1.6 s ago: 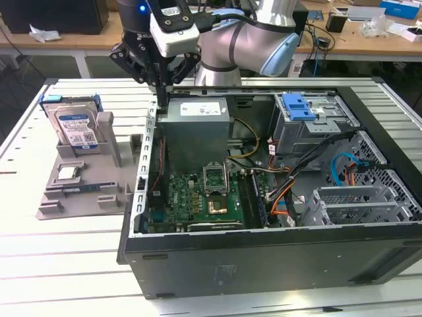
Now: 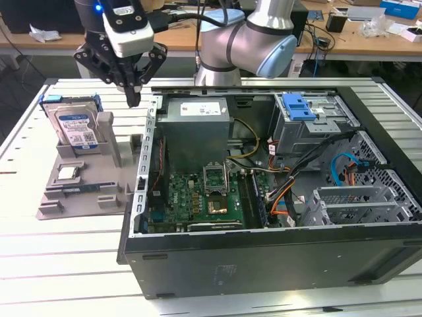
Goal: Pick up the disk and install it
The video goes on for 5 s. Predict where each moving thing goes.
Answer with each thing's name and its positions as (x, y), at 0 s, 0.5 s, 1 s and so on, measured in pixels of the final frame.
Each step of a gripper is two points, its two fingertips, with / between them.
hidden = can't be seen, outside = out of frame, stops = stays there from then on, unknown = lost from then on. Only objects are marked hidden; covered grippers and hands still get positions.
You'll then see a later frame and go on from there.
gripper: (139, 106)/(139, 106) (134, 106)/(134, 106) (126, 106)/(126, 106) (120, 106)/(119, 106) (114, 106)/(113, 106) (108, 106)/(108, 106) (104, 106)/(103, 106) (96, 107)/(96, 106) (91, 107)/(91, 107) (85, 107)/(85, 107) (80, 107)/(80, 107)

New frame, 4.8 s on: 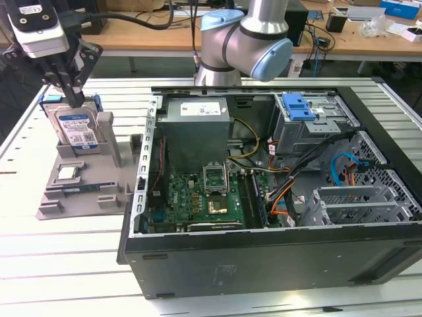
gripper: (82, 107)/(82, 107) (75, 107)/(75, 107) (69, 107)/(68, 107) (63, 107)/(63, 107) (58, 107)/(57, 107) (52, 107)/(52, 107) (47, 107)/(46, 107) (40, 107)/(40, 107) (37, 105)/(36, 105) (35, 102)/(35, 102) (35, 99)/(35, 99)

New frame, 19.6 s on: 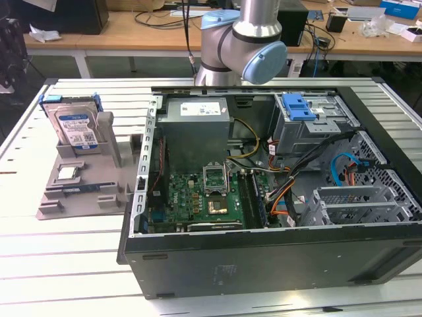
gripper: (28, 95)/(23, 105) (30, 91)/(21, 107) (29, 91)/(21, 107) (31, 88)/(23, 104) (37, 81)/(29, 96) (39, 79)/(32, 93) (41, 77)/(34, 91) (43, 76)/(36, 90) (45, 76)/(39, 89) (48, 77)/(42, 90) (50, 81)/(44, 94)

